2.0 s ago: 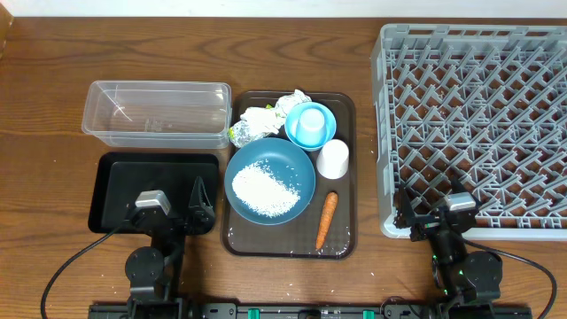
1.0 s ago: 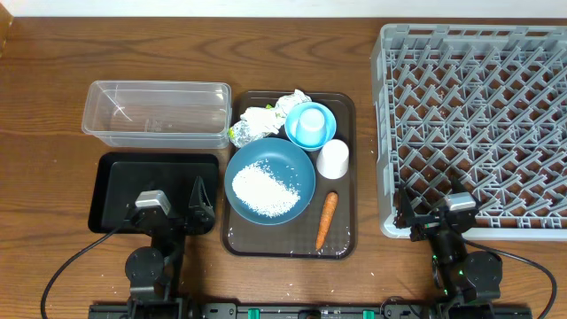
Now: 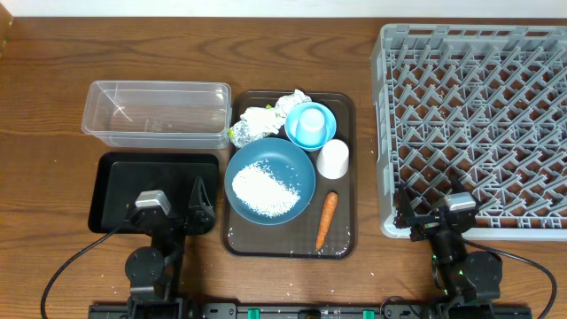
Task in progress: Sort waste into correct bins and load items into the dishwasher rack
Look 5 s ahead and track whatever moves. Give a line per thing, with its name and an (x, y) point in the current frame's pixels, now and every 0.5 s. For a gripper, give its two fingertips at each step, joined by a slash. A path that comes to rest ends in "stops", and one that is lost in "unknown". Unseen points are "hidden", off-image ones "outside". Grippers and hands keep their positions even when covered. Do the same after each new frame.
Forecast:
pale pink cup: (333, 159) (333, 159) (333, 159) (333, 159) (333, 159) (333, 159) (333, 159) (336, 154) (345, 133) (425, 113) (458, 110)
robot's right gripper: (401, 186)/(449, 178) (395, 187)/(441, 177) (363, 229)/(376, 202) (376, 209)/(403, 189) (372, 149)/(421, 144) (325, 149)/(368, 139) (323, 158)/(363, 148) (325, 154)/(348, 149) (334, 138)/(358, 135) (489, 53)/(526, 68) (530, 83)/(560, 106)

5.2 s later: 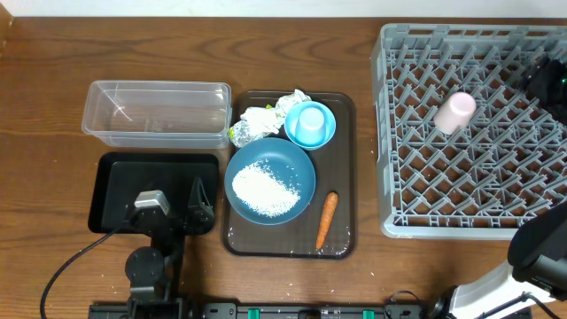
light blue cup: (311, 124) (311, 124) (310, 125) (312, 123) (317, 116) (322, 109) (512, 71) (545, 104) (532, 144) (524, 138) (524, 137)
robot's right gripper: (521, 79)/(550, 101) (389, 59)/(431, 67) (297, 111)/(338, 106) (295, 120)/(331, 117) (296, 122)/(322, 120) (318, 89)/(346, 88) (548, 32)/outside (555, 81)/outside (550, 67)/outside (542, 82)/outside (532, 108)/(565, 142)

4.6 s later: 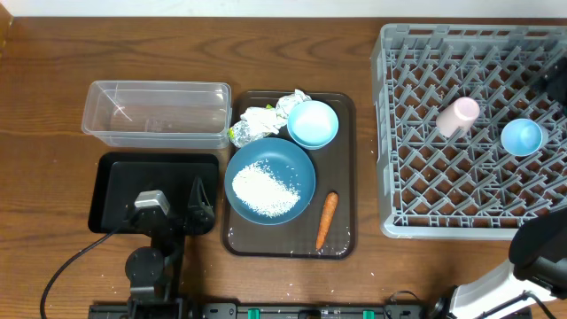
light blue cup: (524, 137) (524, 137) (525, 138) (541, 123) (560, 100) (556, 104) (542, 102) (529, 106) (523, 114) stops
robot's right gripper: (546, 90)/outside (534, 109)/(565, 145) (515, 121)/(541, 155) (541, 101)/(559, 126) outside (561, 83)/outside (555, 74)/outside (532, 80)/(561, 98) (553, 59)/outside (430, 23)/(464, 39) (300, 96)/(330, 97)

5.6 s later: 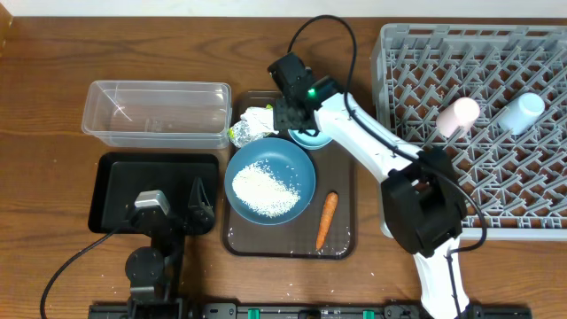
light blue bowl: (313, 125) (313, 125) (316, 123) (405, 114) (452, 115) (468, 122) (476, 131) (485, 139) (494, 149) (497, 162) (497, 168)
robot's right gripper: (281, 117)/(305, 117) (287, 127)/(300, 128) (294, 119)/(294, 119) (362, 86)/(362, 86) (476, 98)/(476, 98) (474, 107)/(474, 107) (485, 124)/(485, 124) (501, 129)/(501, 129) (512, 137)/(512, 139) (542, 125)/(554, 159) (396, 104)/(429, 114)

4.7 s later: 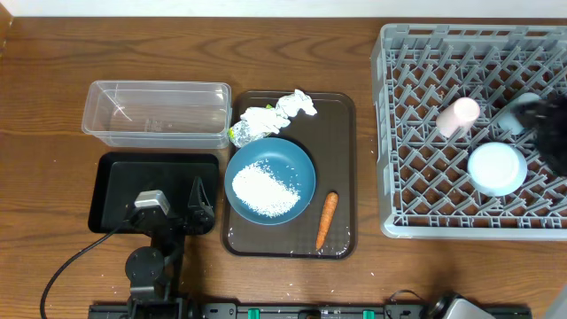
robot's right gripper: (508, 107)/(529, 135) (324, 124)/(359, 122) (281, 165)/(317, 160) (258, 216)/(285, 196) (263, 220)/(287, 202) (268, 227)/(291, 209) (268, 230)/(288, 211) (266, 227)/(287, 207) (301, 176)/(337, 165) (346, 164)/(394, 170) (387, 146)/(434, 161)

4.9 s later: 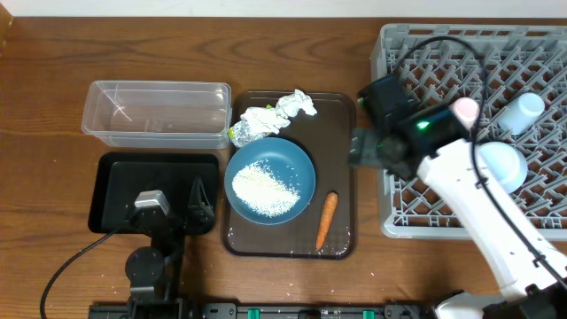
robot's left gripper: (155, 185)/(198, 179) (155, 185)/(198, 179) (182, 183)/(218, 183) (240, 199)/(255, 218) (224, 214)/(257, 202) (250, 198)/(290, 196) (274, 168)/(318, 171) (288, 176)/(326, 179) (292, 178)/(322, 179) (301, 184)/(313, 185) (305, 183)/(306, 183)
robot's right gripper: (364, 150)/(412, 161) (440, 148)/(485, 172) stops

